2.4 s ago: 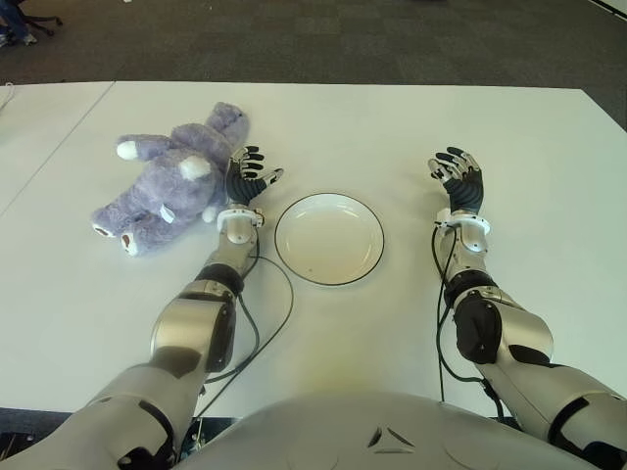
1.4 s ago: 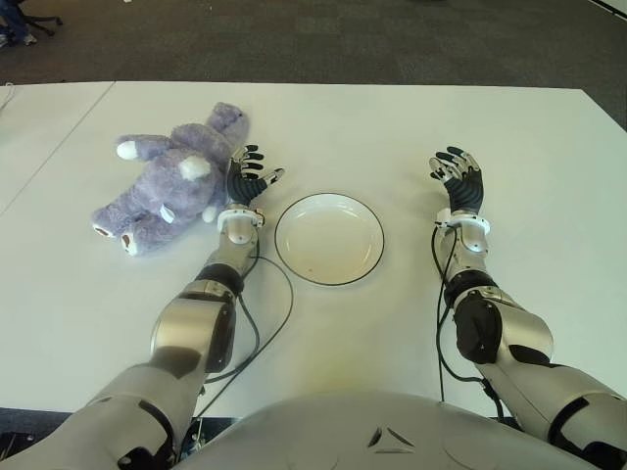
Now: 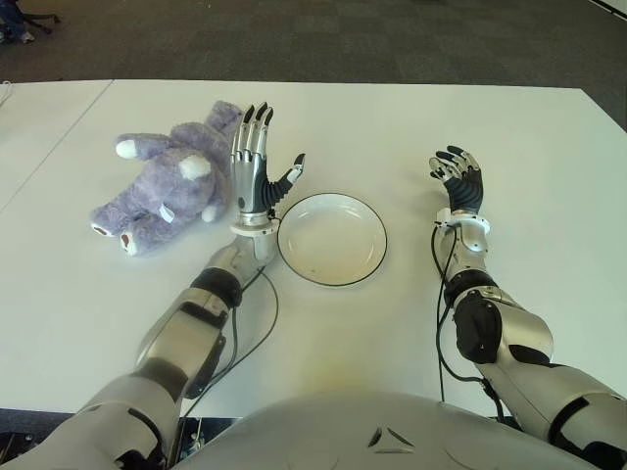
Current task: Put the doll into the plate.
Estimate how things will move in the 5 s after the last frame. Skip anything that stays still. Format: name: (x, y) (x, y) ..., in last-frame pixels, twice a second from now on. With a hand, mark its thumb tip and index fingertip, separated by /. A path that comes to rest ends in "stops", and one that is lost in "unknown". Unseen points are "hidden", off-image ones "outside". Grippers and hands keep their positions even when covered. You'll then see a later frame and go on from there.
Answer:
left robot hand: (302, 155)/(270, 109) (308, 165)/(275, 114) (302, 169)/(264, 112) (298, 146)/(257, 78) (288, 149)/(250, 80) (288, 168)/(253, 101) (271, 191)/(231, 129) (260, 200)/(215, 139) stops

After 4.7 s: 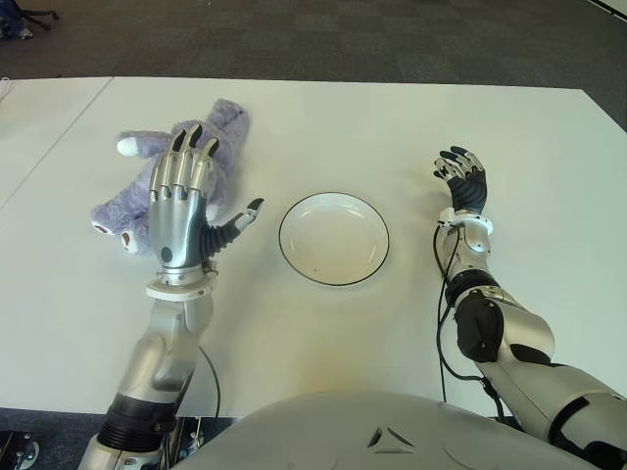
left robot hand: (263, 200)/(218, 139) (263, 200)/(219, 140) (264, 200)/(220, 140) (265, 200)/(221, 141) (266, 196)/(221, 137) (240, 149)/(186, 93) (195, 135)/(129, 86) (169, 137)/(96, 95) (172, 144)/(101, 101) (185, 160)/(119, 115) (204, 181)/(145, 135)

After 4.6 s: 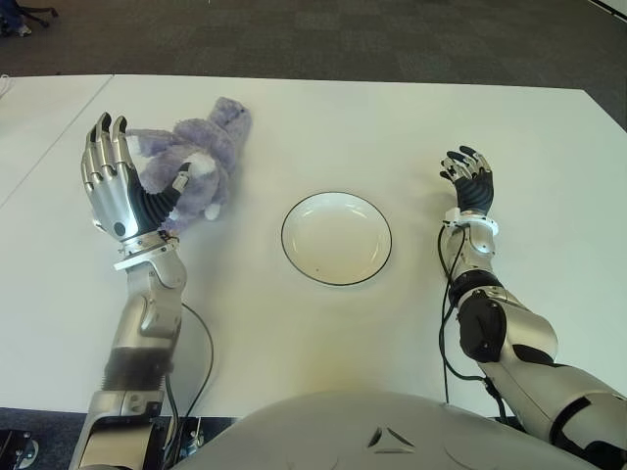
purple plush bunny: (175, 177) (178, 176) (182, 175) (178, 169) (170, 161) (167, 158) (166, 157) (165, 156) (162, 147) (163, 139) (171, 133)
left robot hand: (188, 164)/(122, 117) (208, 186)/(151, 139) (228, 208)/(179, 161) (220, 201)/(165, 158) (198, 192)/(144, 159) (190, 185)/(133, 152) (186, 181)/(129, 148) (183, 178)/(127, 146) (170, 166)/(125, 138) (161, 153)/(122, 132) (163, 143)/(129, 121)

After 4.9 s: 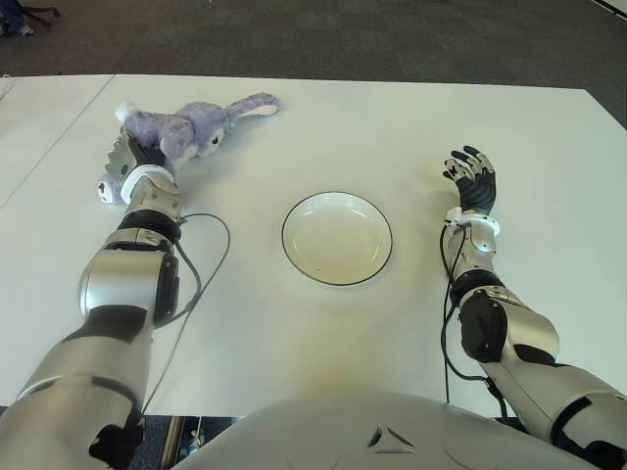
purple plush bunny: (168, 136) (183, 120) (197, 104) (214, 89) (224, 55) (223, 48) (239, 61) (271, 92) (304, 135) (317, 155) (325, 169)
left robot hand: (160, 147)/(125, 127) (174, 127)/(142, 97) (188, 108)/(159, 66) (203, 95)/(176, 43) (218, 54)/(186, 0) (228, 47)/(199, 0) (246, 66)/(225, 0) (274, 99)/(269, 24) (299, 140)/(308, 73) (305, 158)/(314, 98) (307, 174)/(315, 117)

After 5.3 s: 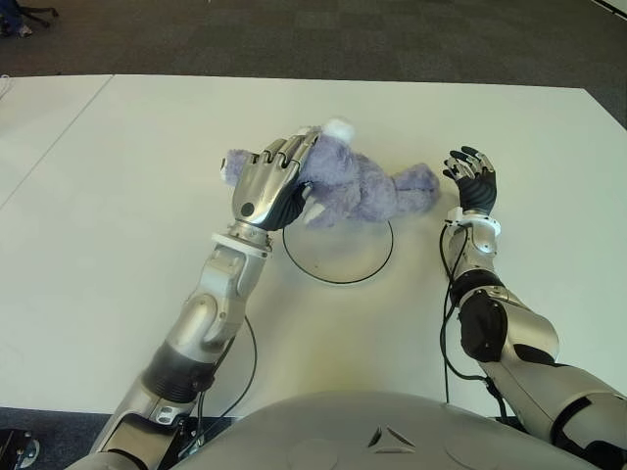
purple plush bunny: (330, 179) (340, 188) (350, 197) (356, 203) (356, 207) (356, 212) (354, 220) (352, 224) (351, 224) stops
white plate with dark rim: (338, 237) (343, 234) (348, 231) (352, 229) (353, 229) (359, 229) (365, 231) stops
left robot hand: (309, 186)/(317, 132) (318, 199)/(332, 146) (328, 212)/(347, 159) (336, 221)/(355, 167) (336, 226)/(354, 172) (340, 234)/(351, 174) (348, 248)/(350, 178) (353, 257)/(349, 181) (336, 243)/(324, 165) (293, 209)/(263, 126) (250, 175)/(201, 87)

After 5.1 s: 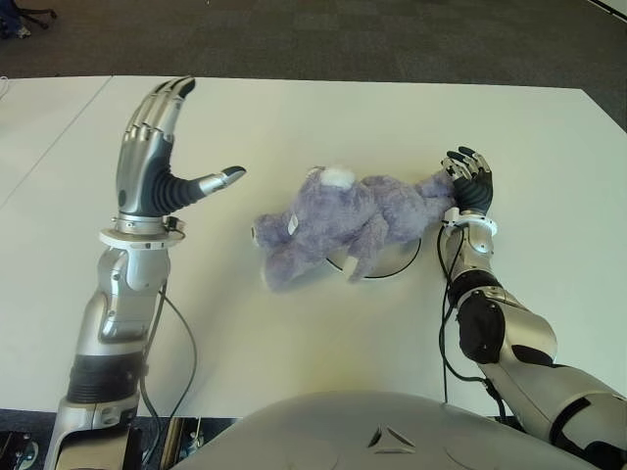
left robot hand: (244, 170)/(193, 81) (191, 148)/(128, 59) (156, 131)/(84, 45) (153, 96)/(90, 38) (203, 104)/(160, 72) (264, 149)/(236, 130) (264, 150)/(236, 131) (260, 147)/(232, 128) (259, 148)/(232, 133) (260, 151)/(234, 139) (261, 153)/(233, 139)

